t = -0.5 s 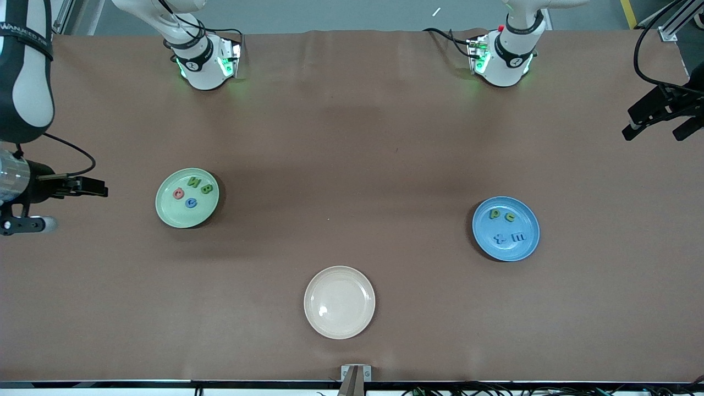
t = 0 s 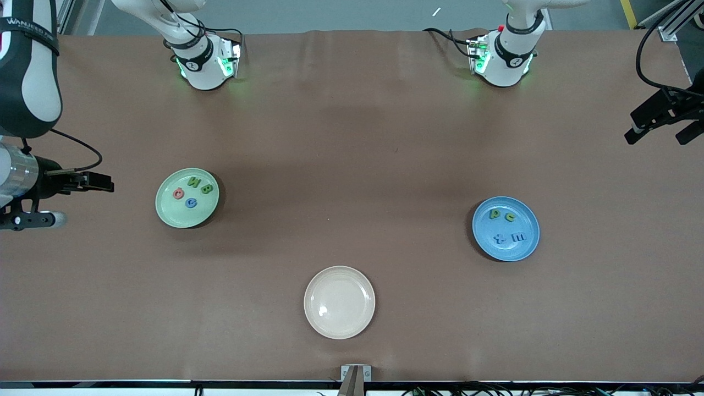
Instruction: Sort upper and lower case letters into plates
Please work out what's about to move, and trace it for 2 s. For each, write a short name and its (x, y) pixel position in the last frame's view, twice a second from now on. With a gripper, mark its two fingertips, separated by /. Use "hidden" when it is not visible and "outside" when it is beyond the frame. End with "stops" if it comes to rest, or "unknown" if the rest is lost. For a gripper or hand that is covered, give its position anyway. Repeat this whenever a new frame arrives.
robot's left gripper: (627, 142)/(675, 142) (628, 155)/(675, 155) stops
robot's right gripper: (73, 191)/(112, 188) (67, 173)/(107, 171) (46, 148)/(89, 147) (40, 142)/(83, 140) (37, 138)/(81, 136)

